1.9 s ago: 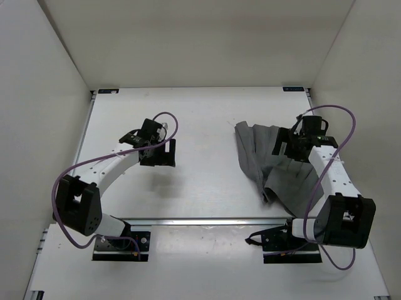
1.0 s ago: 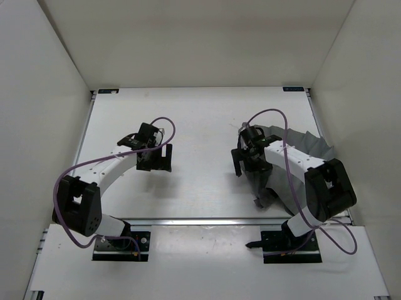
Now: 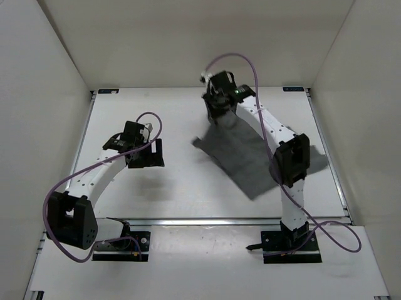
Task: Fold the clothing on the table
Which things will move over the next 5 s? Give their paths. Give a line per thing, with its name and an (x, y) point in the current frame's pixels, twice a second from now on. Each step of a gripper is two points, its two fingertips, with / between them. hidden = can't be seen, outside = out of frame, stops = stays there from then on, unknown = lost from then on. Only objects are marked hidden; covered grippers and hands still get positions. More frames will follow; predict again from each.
grey pleated skirt: (254, 153) (208, 72) (235, 178) (217, 146) (183, 146) (180, 146) (180, 146) (180, 146) (180, 155) (179, 166) (179, 167)
robot's left gripper: (144, 166)/(164, 165) (128, 138)/(151, 134) (139, 150)/(160, 146) (143, 150)/(163, 148) (139, 149)/(159, 146) (151, 145)/(171, 143) (186, 131)/(204, 135) (195, 126)/(195, 126) (189, 136)/(189, 136) (154, 169)/(173, 170) (149, 133)/(168, 131)
robot's right gripper: (208, 117)/(208, 117) (262, 82)/(262, 82) (250, 151)/(250, 151) (203, 114)/(203, 114) (202, 136)/(217, 132) (231, 138)/(247, 138) (241, 138)/(256, 140) (250, 140)/(265, 142) (252, 138)/(268, 141) (239, 140)/(254, 141) (231, 153)/(245, 155)

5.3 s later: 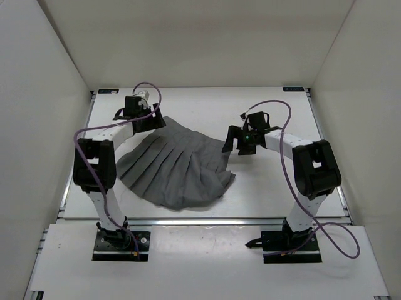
grey pleated skirt: (179, 167) (179, 167) (178, 166) (181, 159) (207, 144) (212, 97) (218, 161) (220, 167) (222, 157) (222, 152) (222, 152)
robot's left gripper: (150, 127)/(166, 123) (155, 124)/(169, 121) (158, 125)/(169, 123) (167, 119)/(167, 119) (181, 110)/(182, 110) (178, 69)/(178, 69) (175, 179)/(176, 179) (180, 137)/(181, 137) (173, 132)/(190, 128) (174, 138)/(183, 138) (169, 151)/(178, 151)
robot's right gripper: (223, 151)/(237, 153) (224, 144)/(229, 146) (221, 143)/(225, 144) (224, 136)/(225, 136) (243, 111)/(243, 111) (264, 72)/(264, 72) (255, 164)/(255, 164) (252, 143)/(252, 143) (253, 131)/(269, 132) (260, 161)/(278, 166) (252, 163)/(268, 169)

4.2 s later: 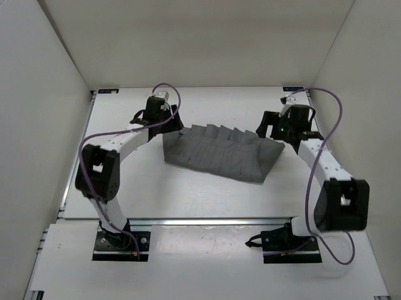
grey pleated skirt: (222, 152) (222, 152) (221, 152) (218, 153) (211, 154) (204, 156) (202, 158) (200, 156) (198, 156) stops
robot's left gripper: (170, 128)/(184, 125) (171, 149)/(182, 149) (171, 155)/(179, 155) (182, 161)/(182, 161) (190, 170)/(191, 170) (191, 171)/(192, 171) (188, 173)/(189, 173) (175, 167)/(181, 164) (189, 157)/(192, 156) (189, 157)/(192, 157) (153, 140)/(162, 138)
robot's right gripper: (258, 131)/(275, 132) (258, 165)/(275, 171) (255, 164)/(263, 167) (262, 154)/(262, 154) (229, 146)/(229, 146) (189, 144)/(189, 144) (180, 154)/(180, 154) (181, 136)/(190, 136) (209, 150)/(209, 150) (212, 154)/(212, 154) (209, 152)/(210, 152)

